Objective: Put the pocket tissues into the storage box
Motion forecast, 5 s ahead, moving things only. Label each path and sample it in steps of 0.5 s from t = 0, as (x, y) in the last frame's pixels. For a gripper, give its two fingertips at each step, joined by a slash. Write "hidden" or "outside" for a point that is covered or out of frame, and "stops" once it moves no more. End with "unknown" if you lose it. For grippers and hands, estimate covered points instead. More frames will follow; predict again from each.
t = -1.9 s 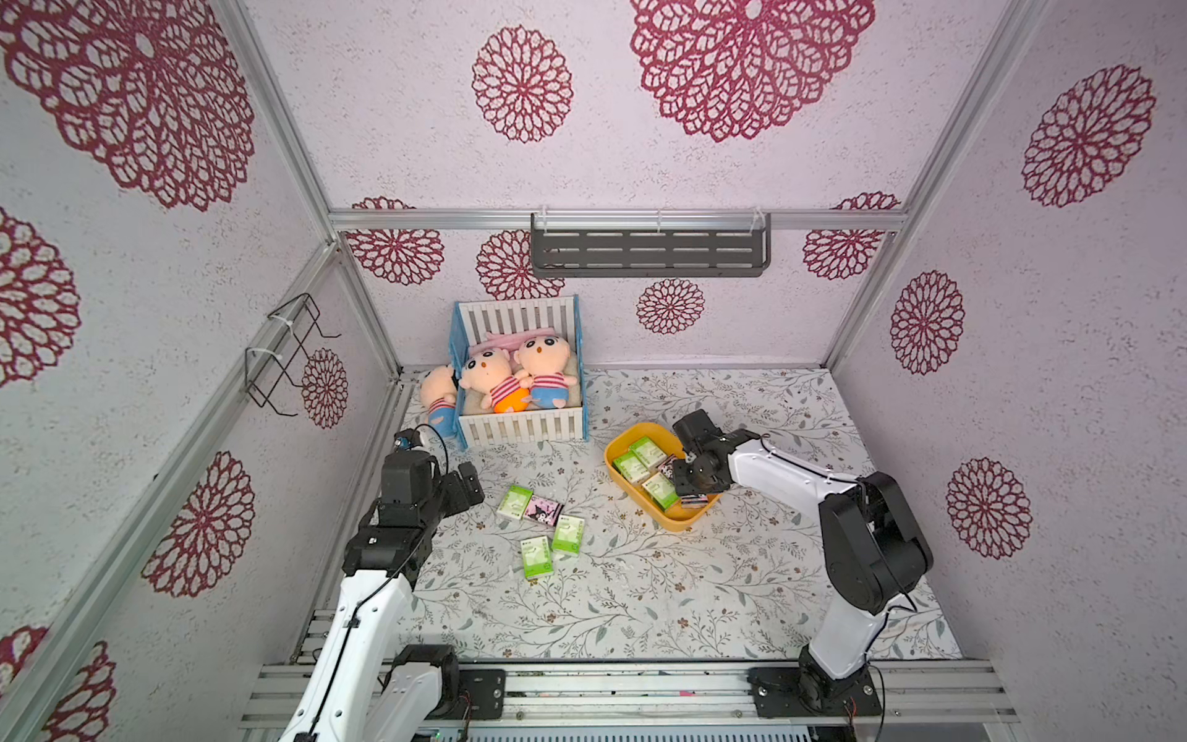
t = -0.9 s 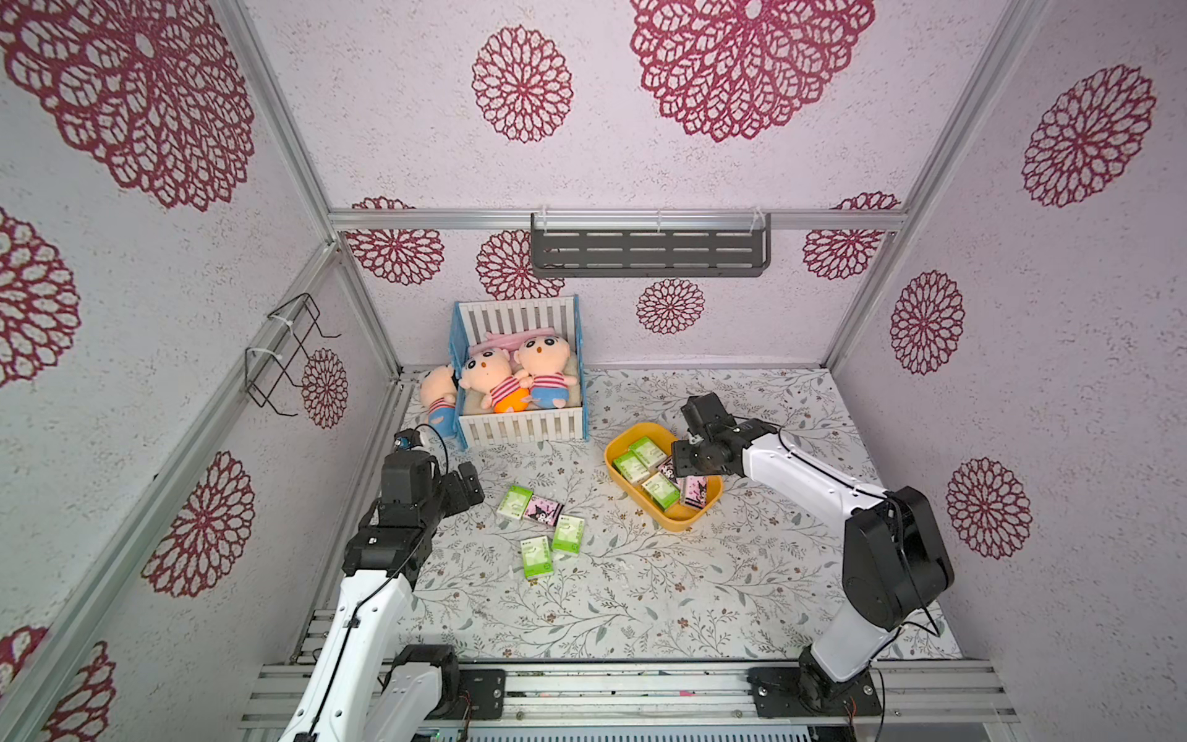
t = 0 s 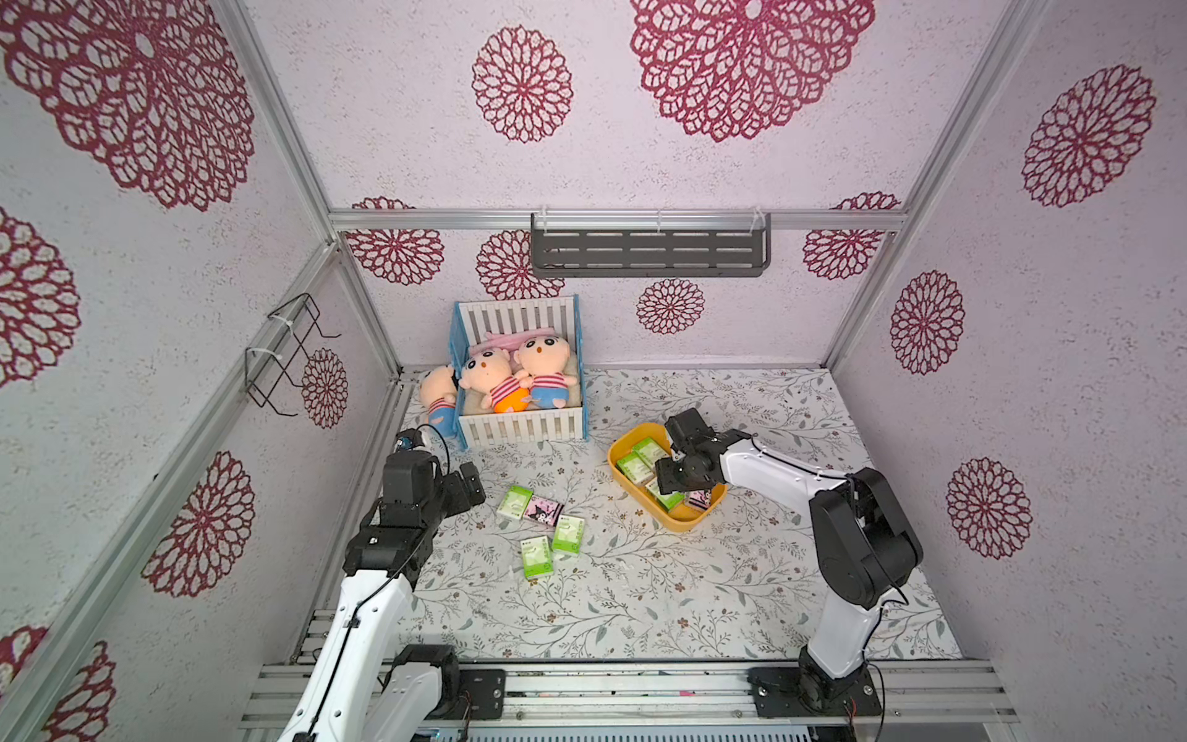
green tissue pack: (568, 534) (568, 534) (568, 534) (568, 534) (568, 534) hidden hidden hidden (660, 453) stops
right gripper: (664, 493)/(688, 490) (635, 493)/(656, 489) (603, 502)/(622, 496) (565, 535)/(586, 526) (554, 539)/(581, 530) (563, 542)/(585, 534) (570, 539)/(589, 532) (623, 467)/(646, 461) (644, 454)/(669, 449) stops

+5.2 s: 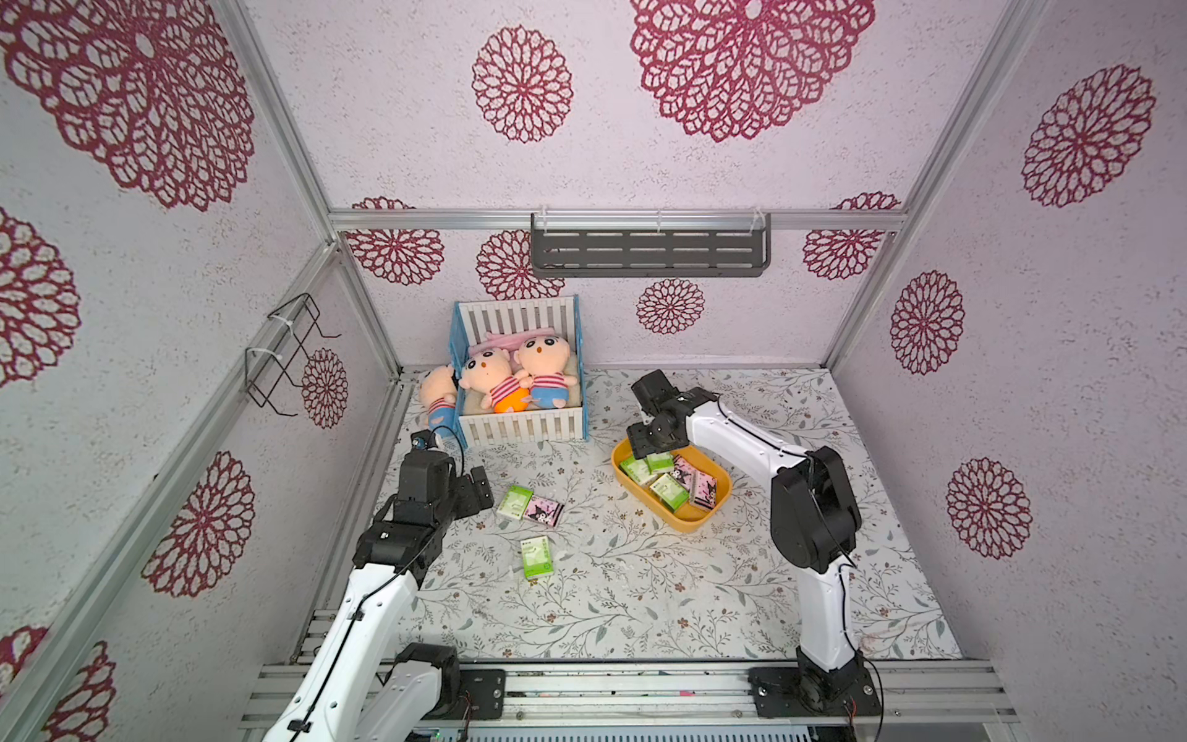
green tissue pack: (536, 556) (536, 556) hidden hidden (558, 532) (602, 478) (666, 463) (680, 476) (678, 482) (677, 479) (688, 484)
right gripper: (638, 456)/(668, 451) (545, 568)/(566, 558) (525, 575)/(553, 562) (524, 571)/(549, 562) (545, 546)/(568, 539) (593, 495)/(613, 489) (658, 476)/(680, 473) (670, 484)/(693, 480) (667, 487)/(691, 483) (663, 482)/(687, 478) (674, 487)/(699, 484)

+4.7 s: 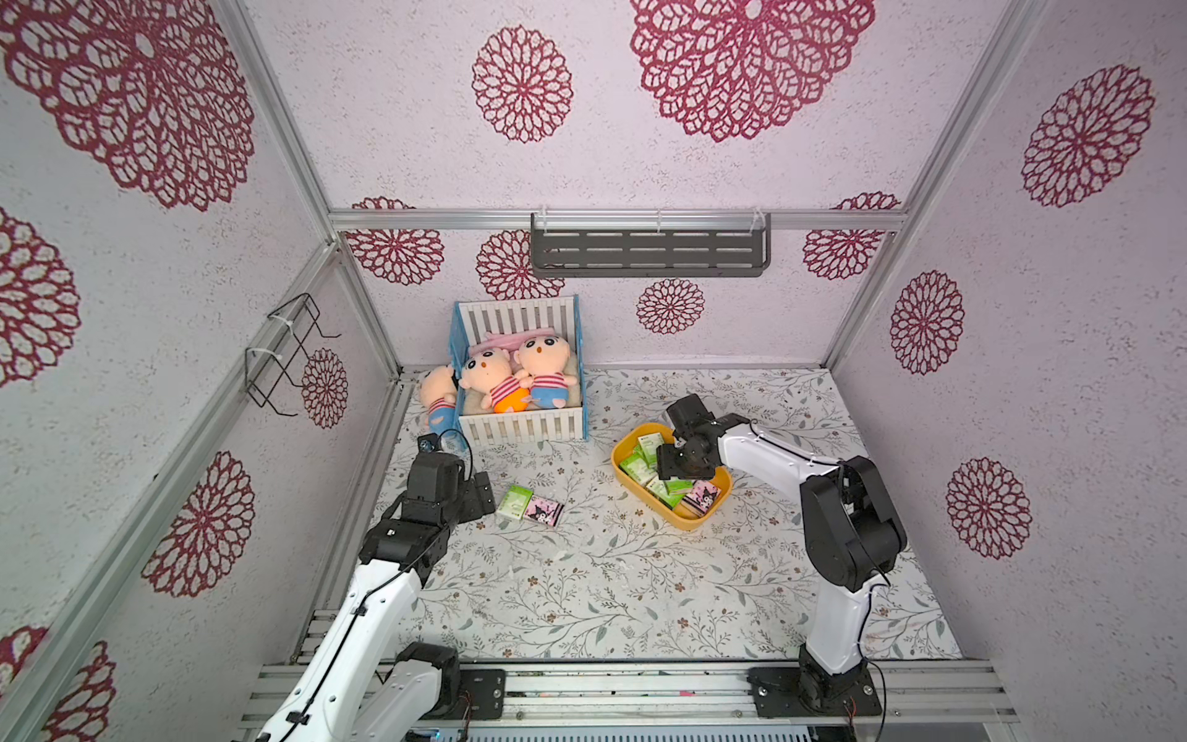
pink tissue pack: (543, 510) (543, 510) (543, 510) (543, 510) (543, 510) hidden hidden hidden hidden (632, 454) (631, 453)
right gripper: (662, 479)/(686, 475) (681, 492)/(705, 488) (644, 483)/(668, 478) (569, 503)/(594, 493) (526, 523)/(552, 521) (529, 517)/(551, 530) (530, 519)/(553, 532) (539, 515)/(562, 528) (579, 494)/(599, 506) (626, 465)/(645, 476) (624, 460)/(641, 472)

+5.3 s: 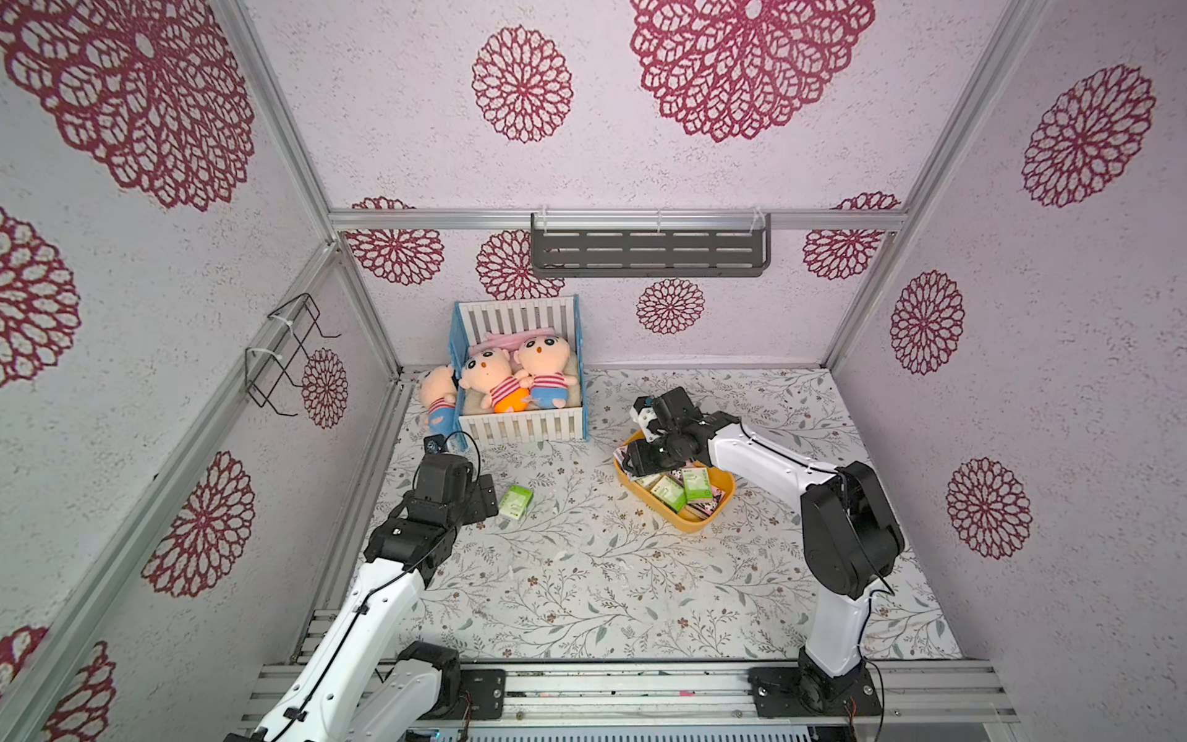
left gripper: (482, 475)/(492, 477) (482, 475)/(492, 477) (482, 475)/(492, 477) (482, 475)/(492, 477) (482, 475)/(492, 477) (479, 475)/(488, 477) (468, 474)/(477, 478) stops
right gripper: (627, 462)/(644, 473) (634, 466)/(651, 475) (636, 460)/(653, 469) (635, 463)/(652, 472) (625, 459)/(643, 469) (593, 456)/(611, 466) (542, 489)/(565, 487) (497, 518)/(525, 507) (496, 524)/(523, 512) (499, 529)/(527, 516) (560, 525)/(584, 514)

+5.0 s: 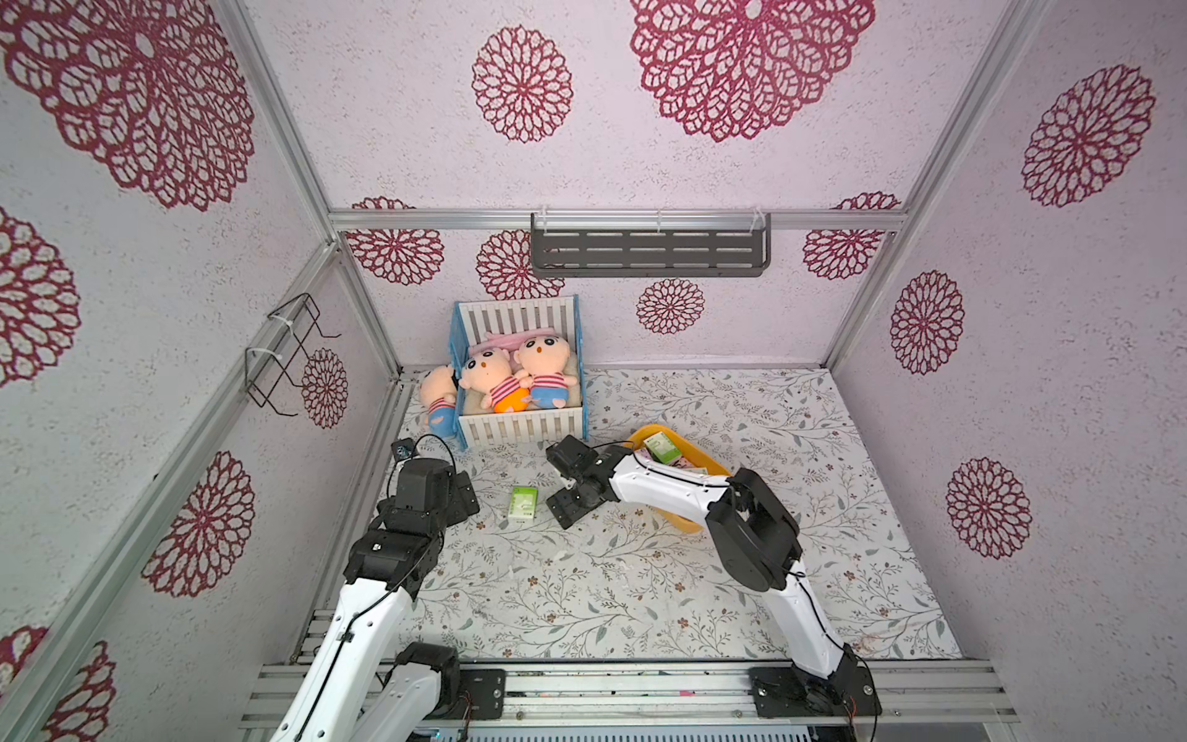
green tissue pack: (523, 503) (523, 503) hidden hidden hidden hidden hidden (632, 434) (665, 465) (675, 484) (680, 491)
right gripper: (560, 525)/(584, 514) (493, 510)/(521, 499) (495, 521)/(529, 511) (497, 523)/(530, 514) (503, 528)/(532, 518) (512, 529)/(535, 521) (531, 536)/(553, 528) (606, 467)/(628, 465) (652, 482)/(676, 478) (665, 497)/(688, 493) (669, 498)/(695, 495)

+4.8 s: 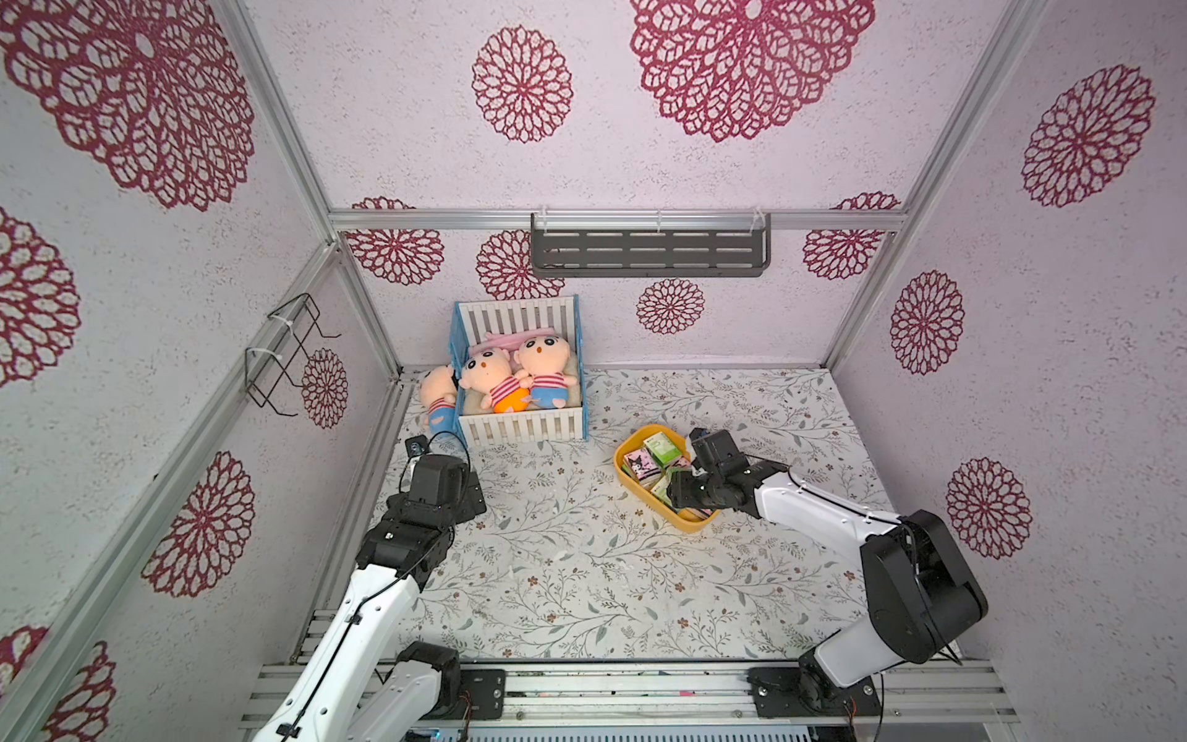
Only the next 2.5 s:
left gripper: (469, 473)/(478, 479) (469, 471)/(478, 477) (471, 459)/(480, 463) (437, 434)/(446, 438) (435, 442)/(445, 447) (444, 459)/(454, 466)
right gripper: (670, 499)/(694, 495) (666, 497)/(697, 494) (660, 466)/(684, 464) (709, 436)/(727, 440) (734, 440)/(750, 449) (750, 452)/(764, 465)

